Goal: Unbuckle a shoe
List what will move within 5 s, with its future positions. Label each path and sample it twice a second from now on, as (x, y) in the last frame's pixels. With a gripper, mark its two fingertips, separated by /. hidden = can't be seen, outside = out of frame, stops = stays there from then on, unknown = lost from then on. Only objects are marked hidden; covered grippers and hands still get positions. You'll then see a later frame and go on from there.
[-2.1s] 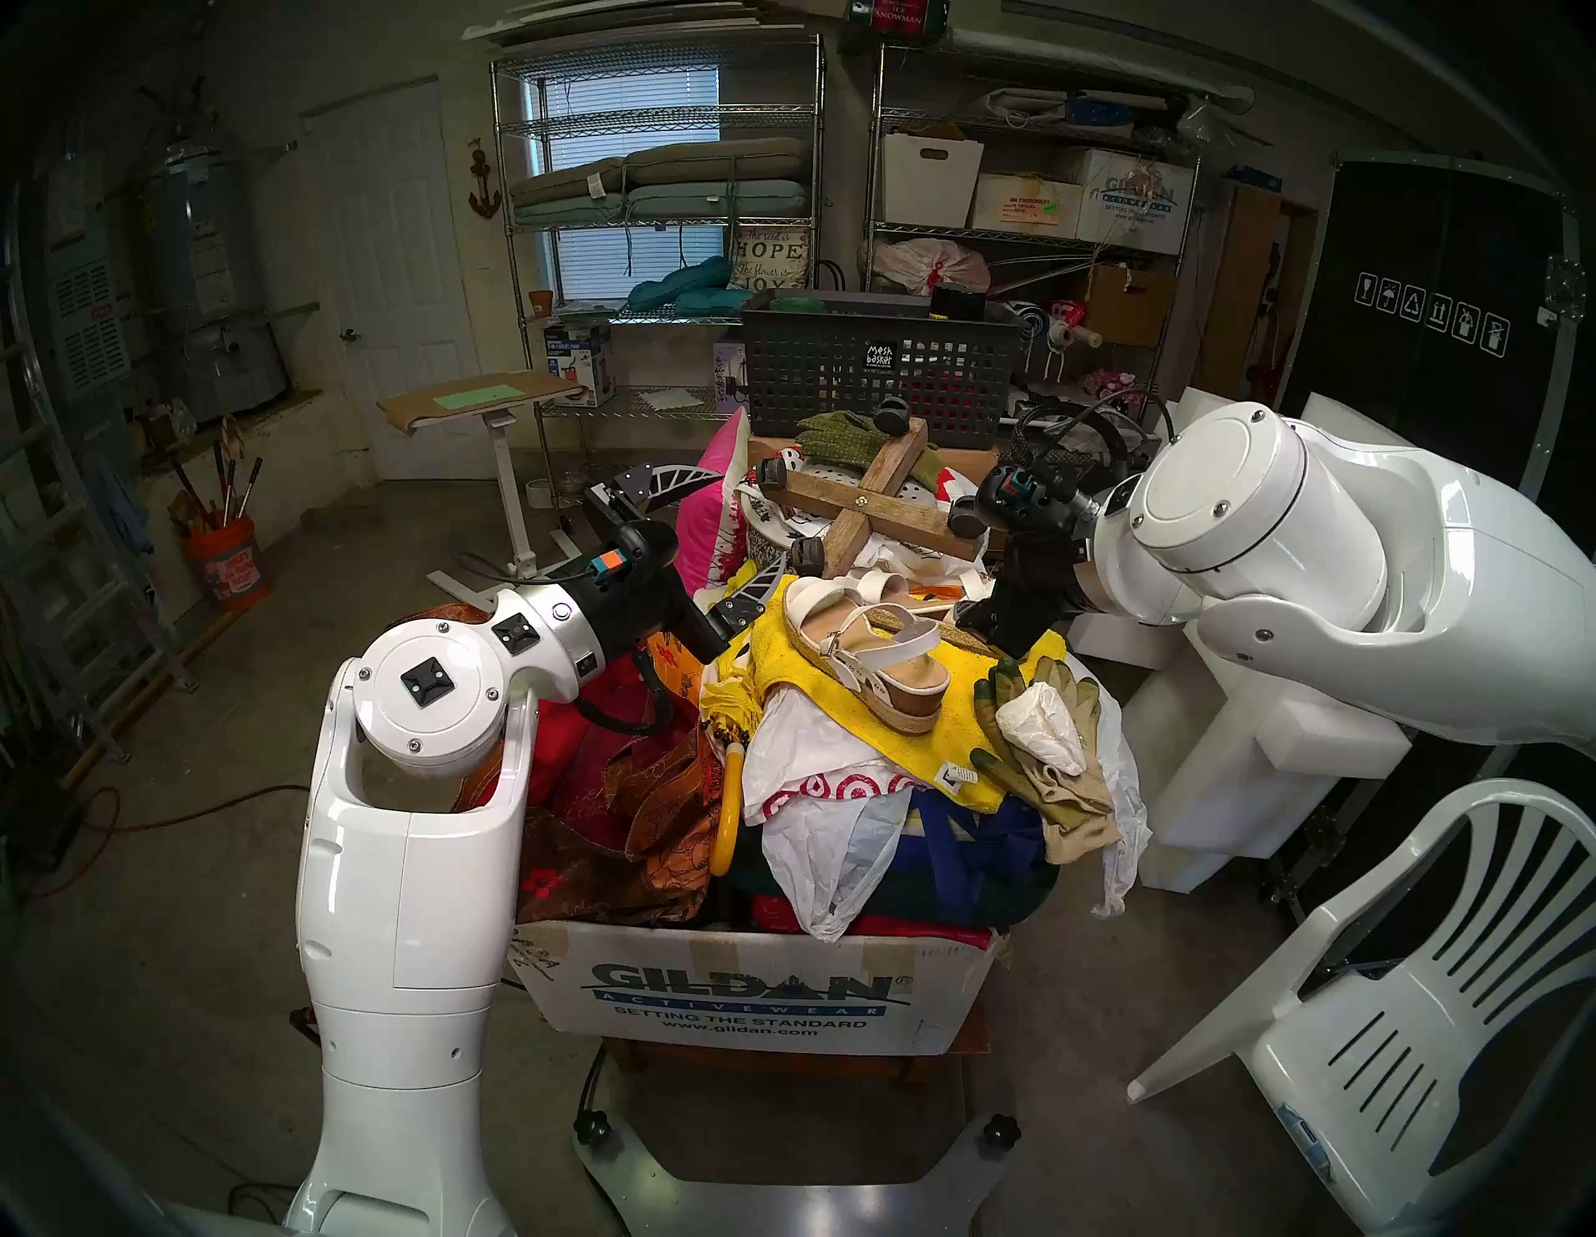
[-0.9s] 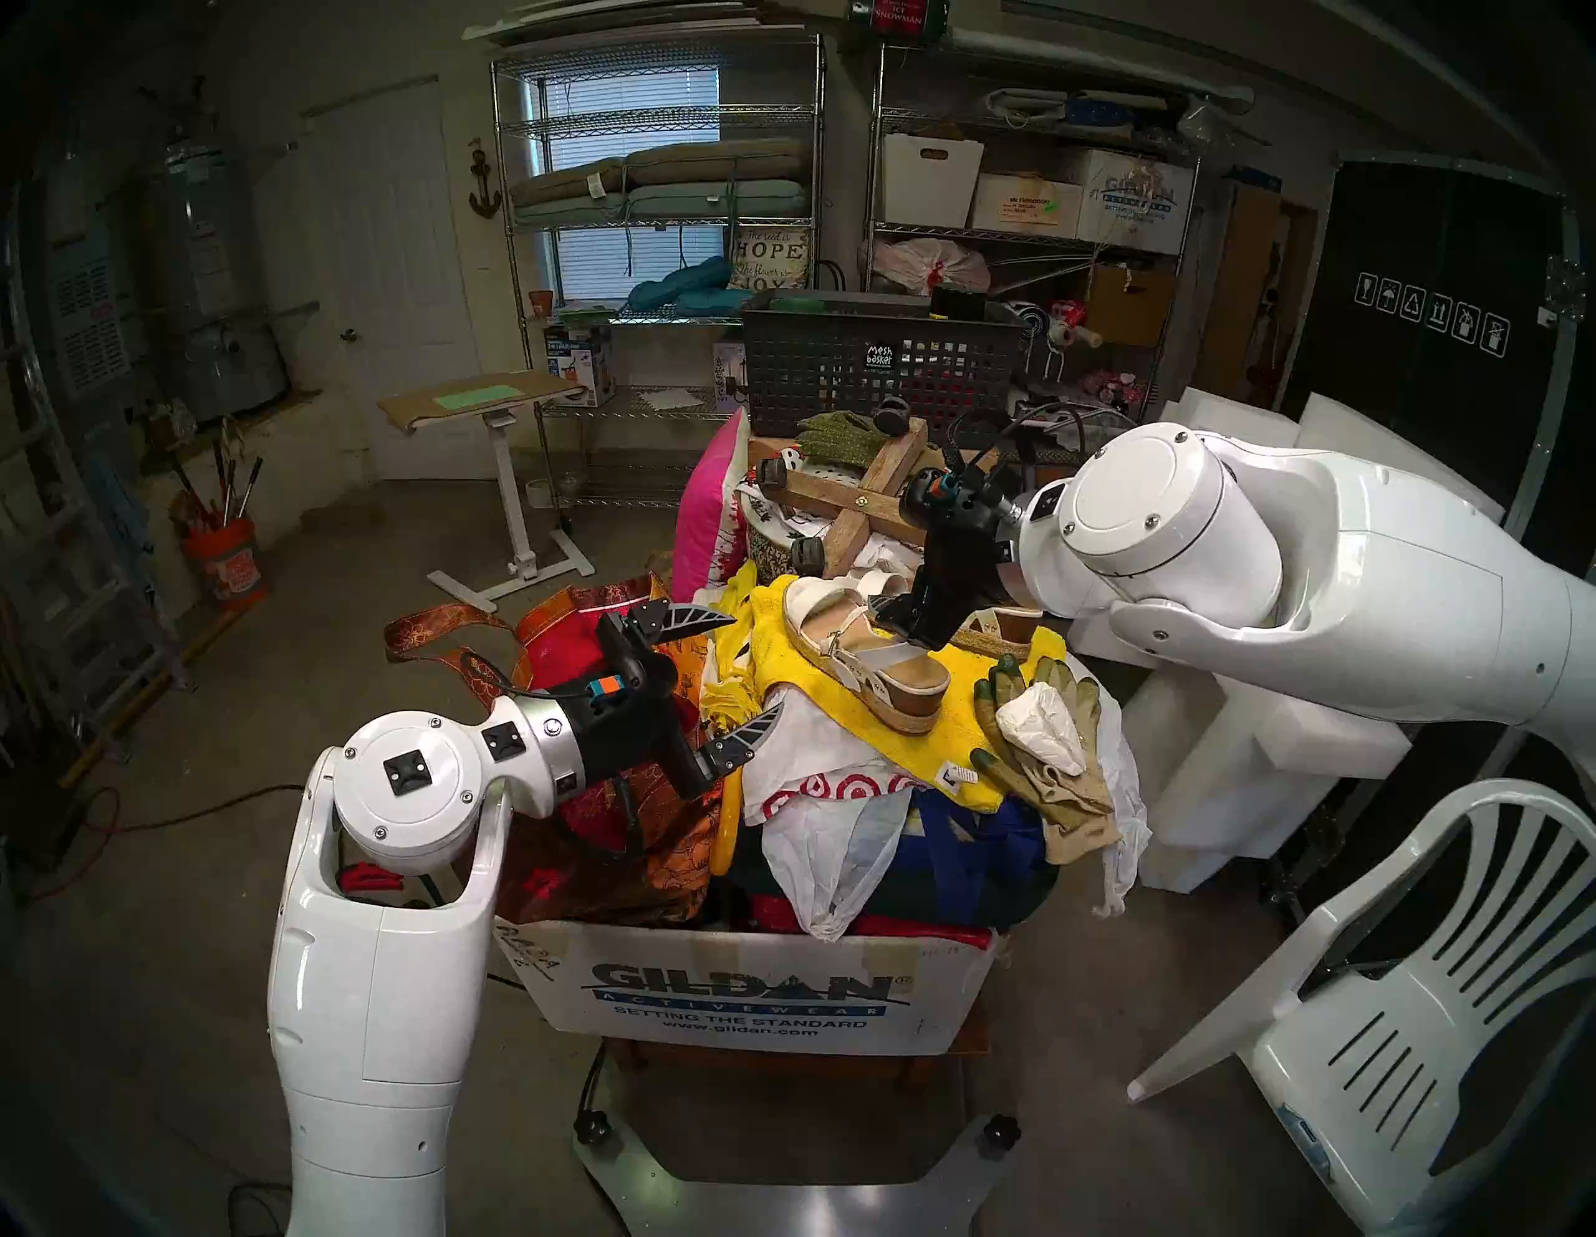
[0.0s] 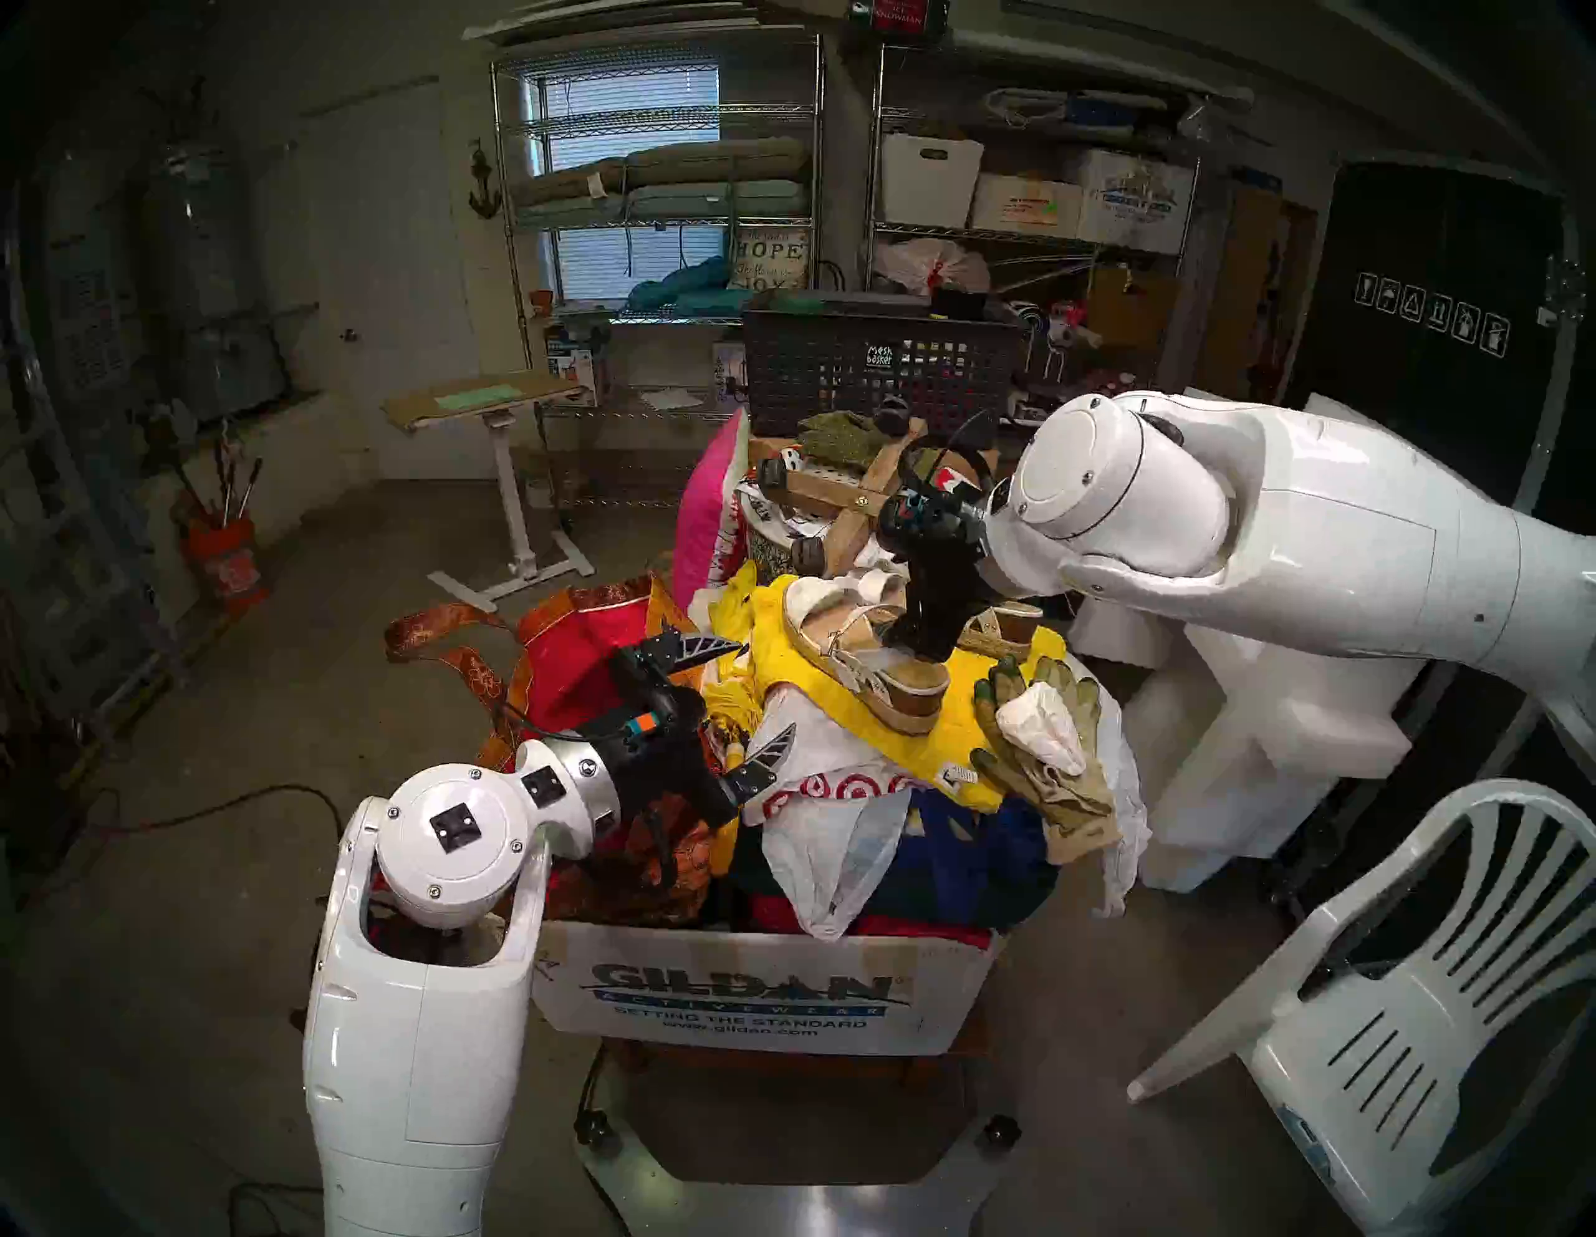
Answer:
robot's left gripper: (742, 645)/(795, 722) (757, 654)/(813, 728) (764, 658)/(821, 730) (781, 665)/(837, 728) (808, 685)/(850, 722) (808, 678)/(848, 712) (801, 688)/(839, 720) (802, 678)/(849, 715) (805, 678)/(852, 714) (811, 664)/(858, 701) (817, 666)/(865, 703)
robot's right gripper: (896, 560)/(877, 629) (868, 559)/(857, 614) (855, 563)/(849, 630) (867, 569)/(862, 632) (887, 598)/(878, 671) (898, 591)/(887, 665) (923, 591)/(902, 668) (969, 554)/(935, 627) (939, 316)/(882, 408) (933, 270)/(872, 362) (940, 289)/(880, 381)

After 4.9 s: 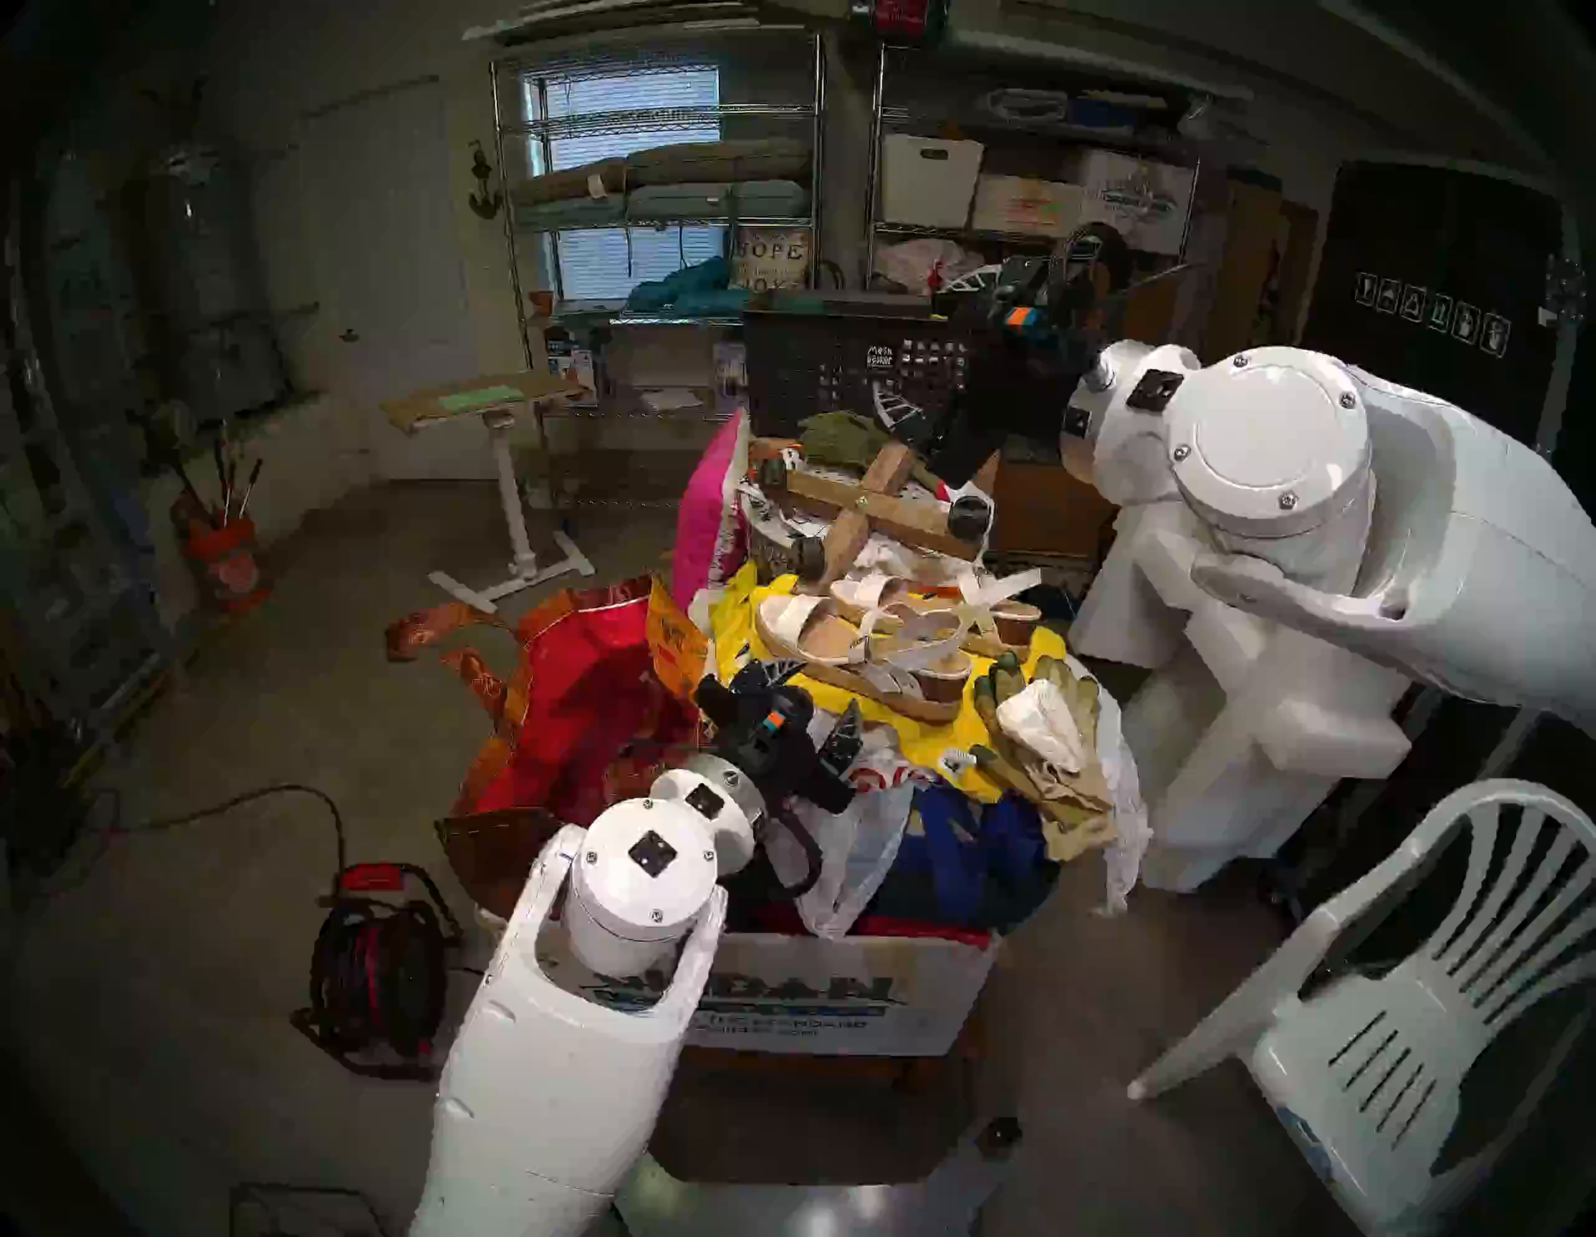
robot's left gripper: (808, 662)/(856, 698) (838, 695)/(870, 722) (822, 654)/(889, 709) (836, 648)/(900, 702) (847, 641)/(915, 692) (854, 622)/(924, 672) (856, 617)/(924, 666) (884, 634)/(912, 653) (894, 631)/(897, 633) (872, 624)/(874, 627) (860, 610)/(861, 612)

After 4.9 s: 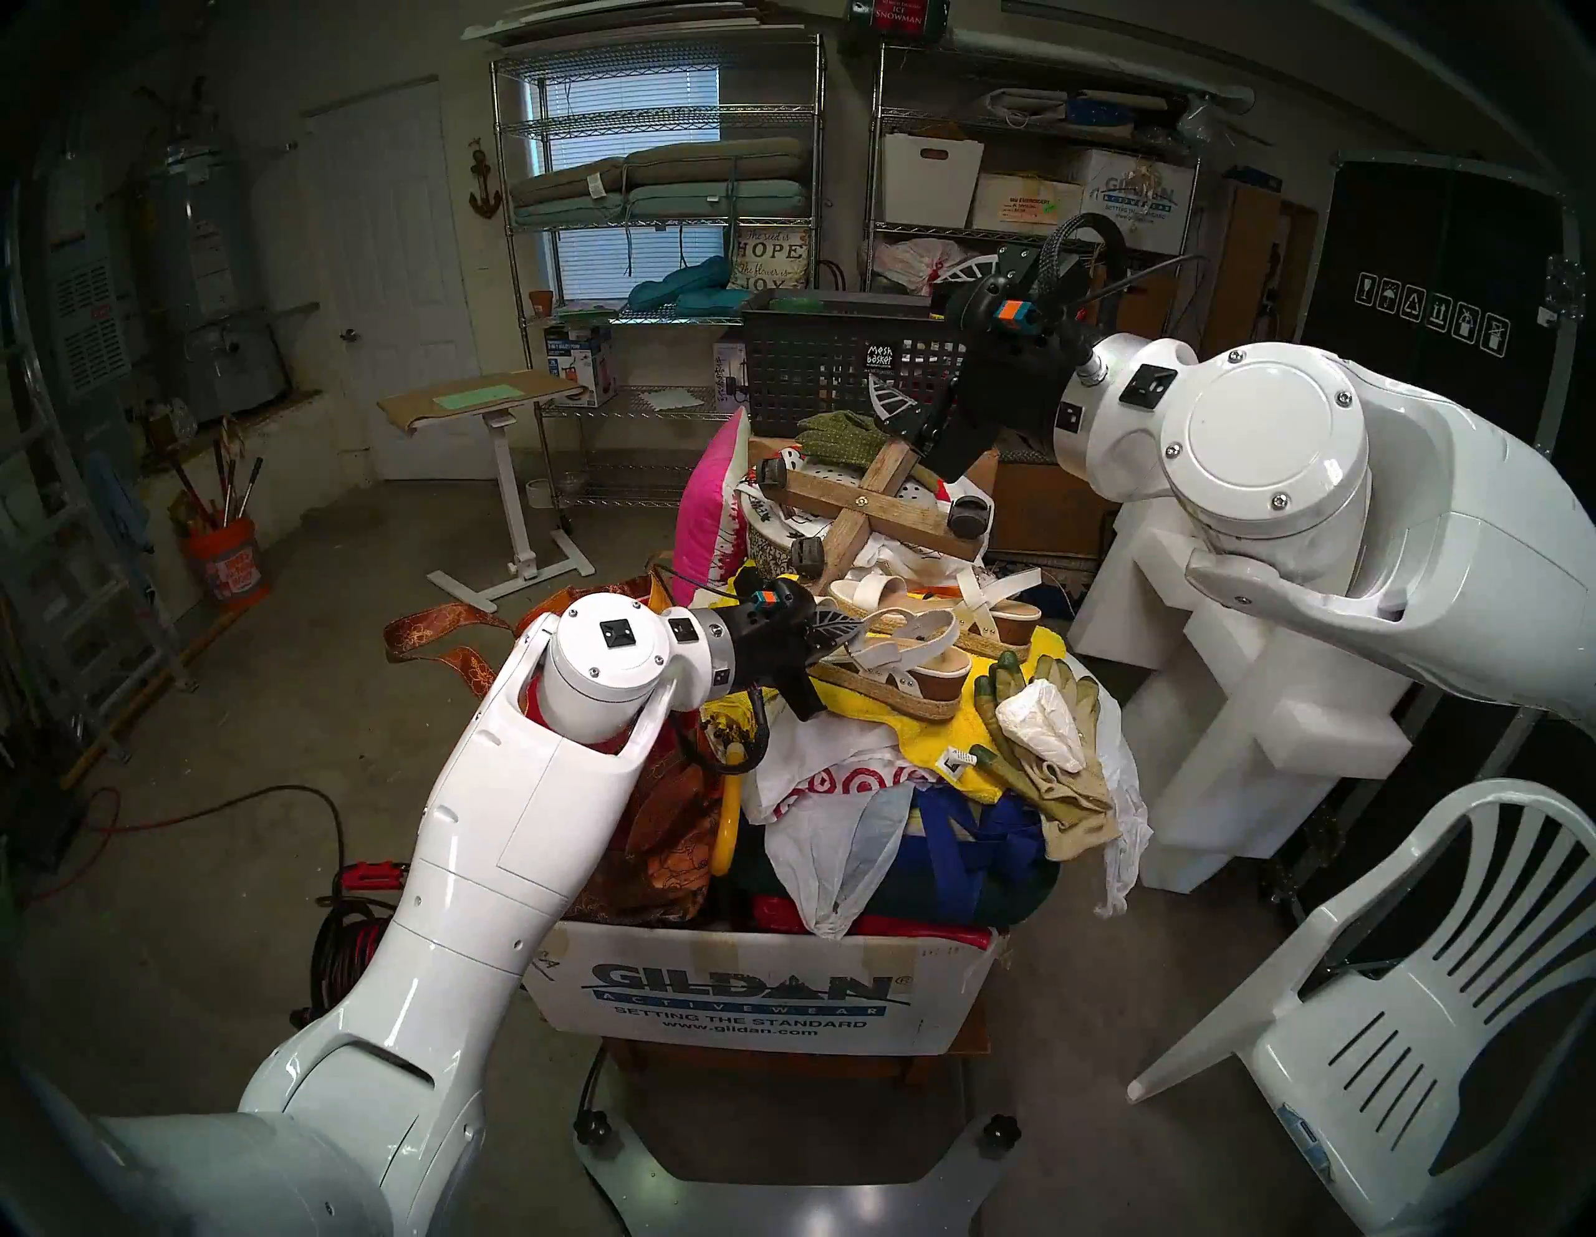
robot's left gripper: (860, 623)/(861, 625) (882, 557)/(883, 560) (874, 574)/(880, 618) (866, 579)/(871, 619) (912, 613)/(920, 668) (943, 638)/(949, 671) (936, 621)/(946, 663) (950, 641)/(957, 682) (937, 601)/(946, 638) (951, 612)/(959, 653) (945, 627)/(950, 654)

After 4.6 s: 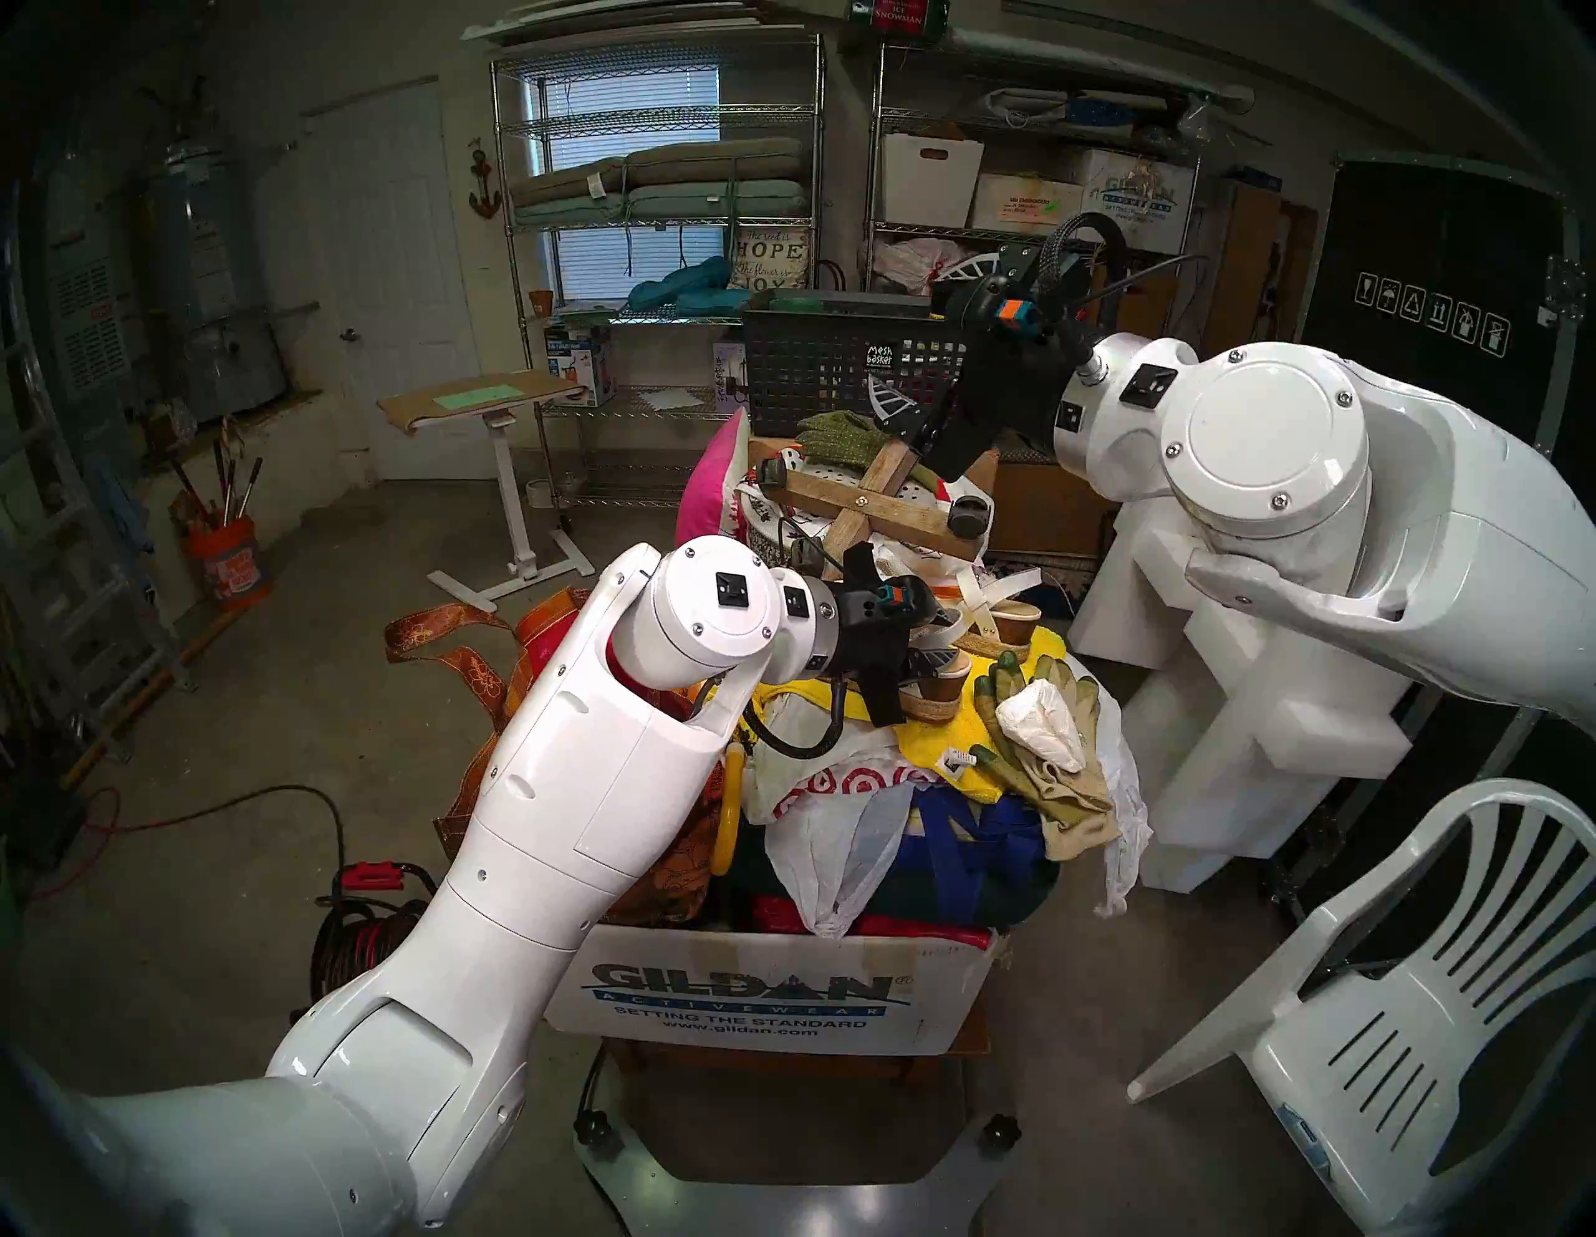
white strappy sandal: (863, 658) (852, 653) (842, 648) (829, 648) (815, 653) (801, 657) (797, 663) (787, 668) (771, 638) (796, 607) (850, 546)
robot's left gripper: (953, 616)/(961, 656) (941, 630)/(944, 647) (897, 589)/(898, 593) (829, 610)/(830, 613) (800, 622)/(800, 625) (783, 600)/(783, 603) (780, 617)/(781, 620) (795, 625)/(800, 658) (798, 555)/(801, 567) (830, 518)/(832, 521) (868, 411)/(869, 414)

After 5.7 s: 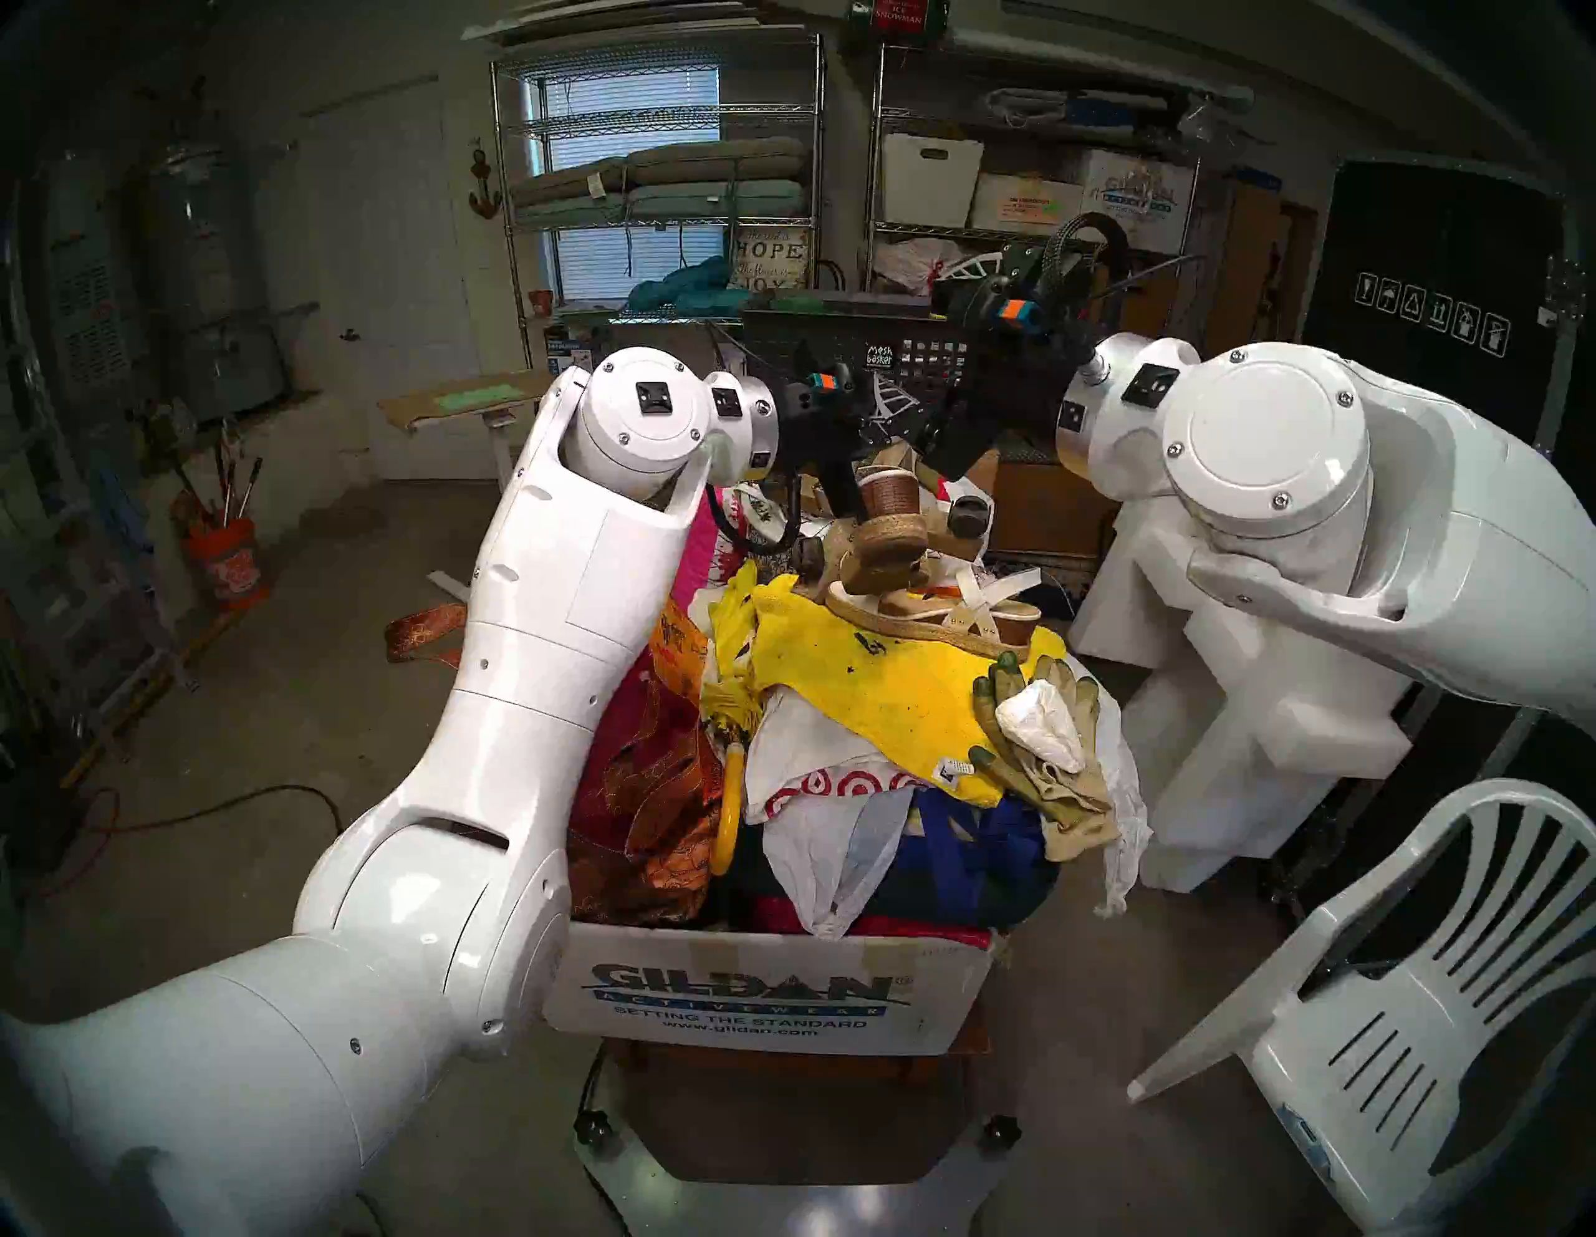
white strappy sandal: (883, 524) (864, 579) (846, 642) (856, 671) (856, 671) (855, 672) (858, 672) (850, 670) (860, 678) stops
robot's left gripper: (925, 415)/(925, 418) (894, 490)/(894, 493) (863, 586)/(863, 589) (896, 625)/(896, 628) (867, 603)/(869, 619) (841, 608)/(844, 655) (815, 610)/(819, 663) (760, 593)/(765, 658) (790, 620)/(796, 685) (742, 571)/(754, 629) (716, 587)/(729, 624)

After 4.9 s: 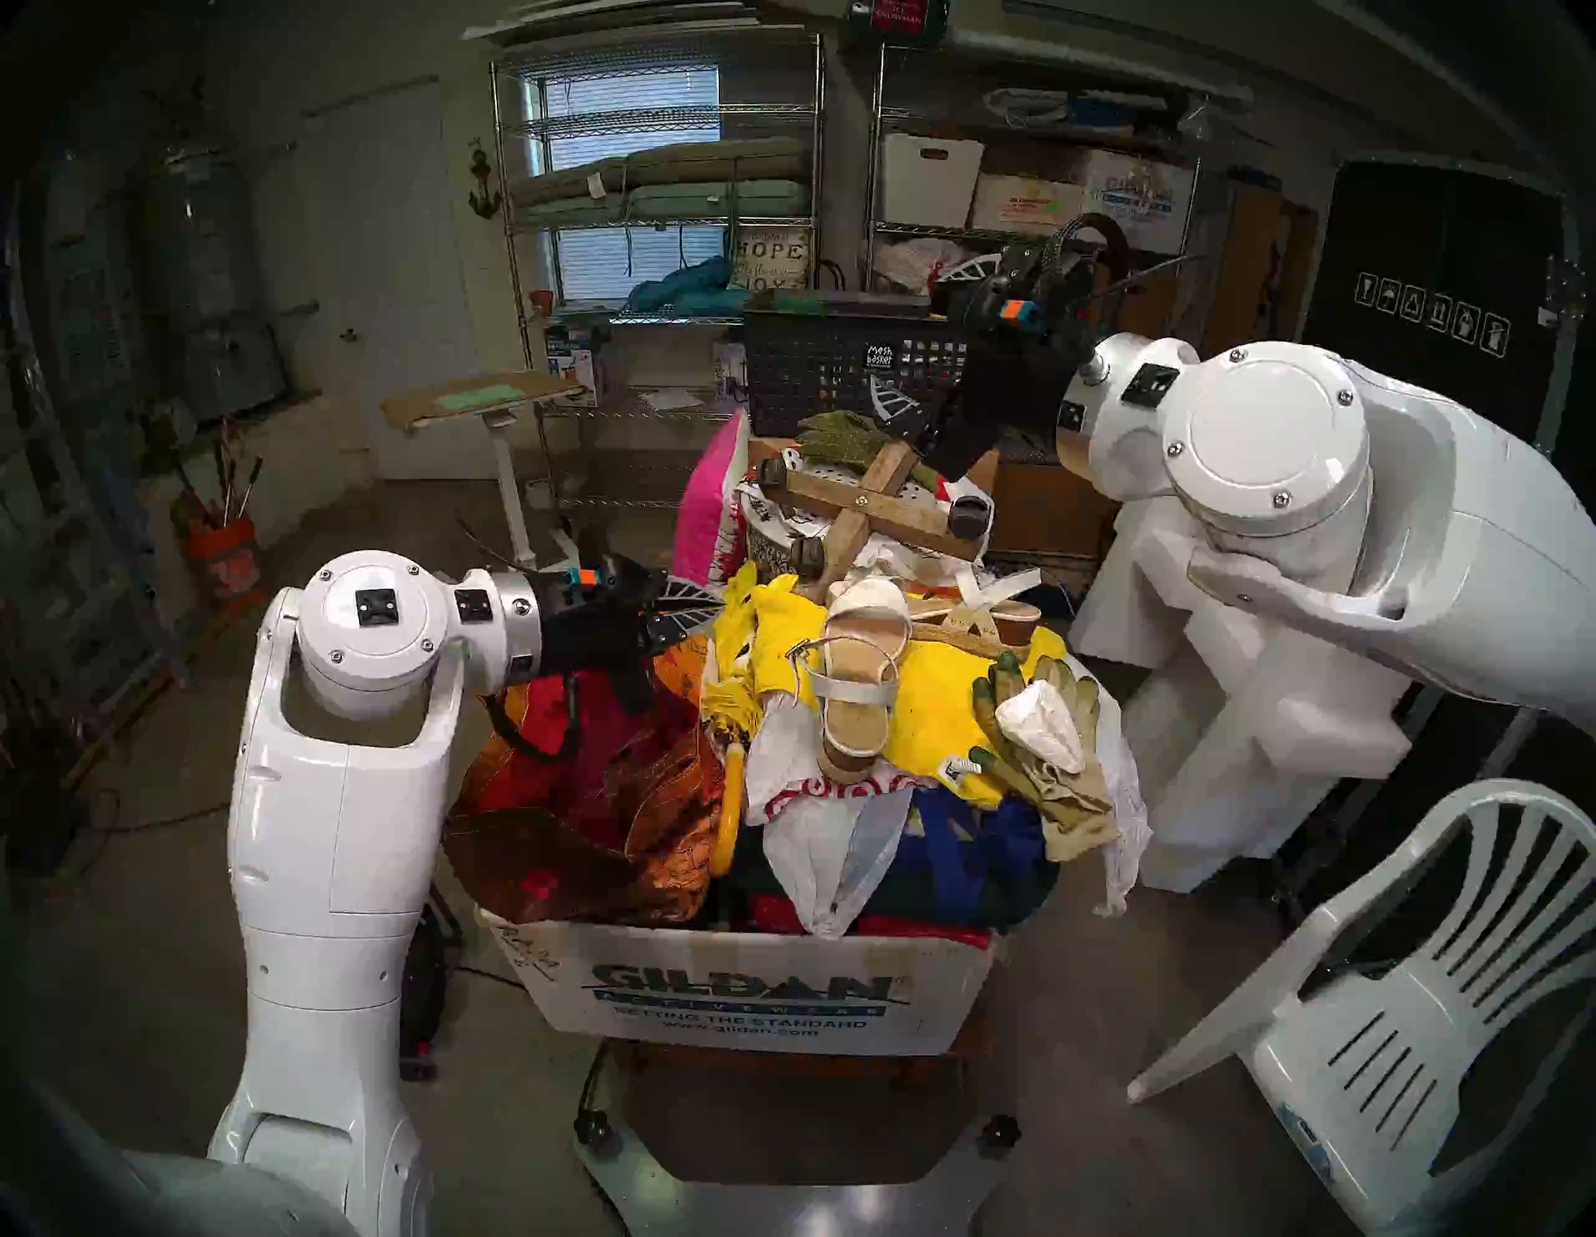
robot's right gripper: (942, 278)/(879, 374) (908, 325)/(854, 415) (885, 338)/(831, 424) (880, 334)/(825, 421) (838, 359)/(781, 446) (814, 454)/(755, 528) (798, 517)/(737, 590) (838, 493)/(771, 568) (861, 519)/(795, 589) (895, 554)/(831, 617) (885, 580)/(828, 641)

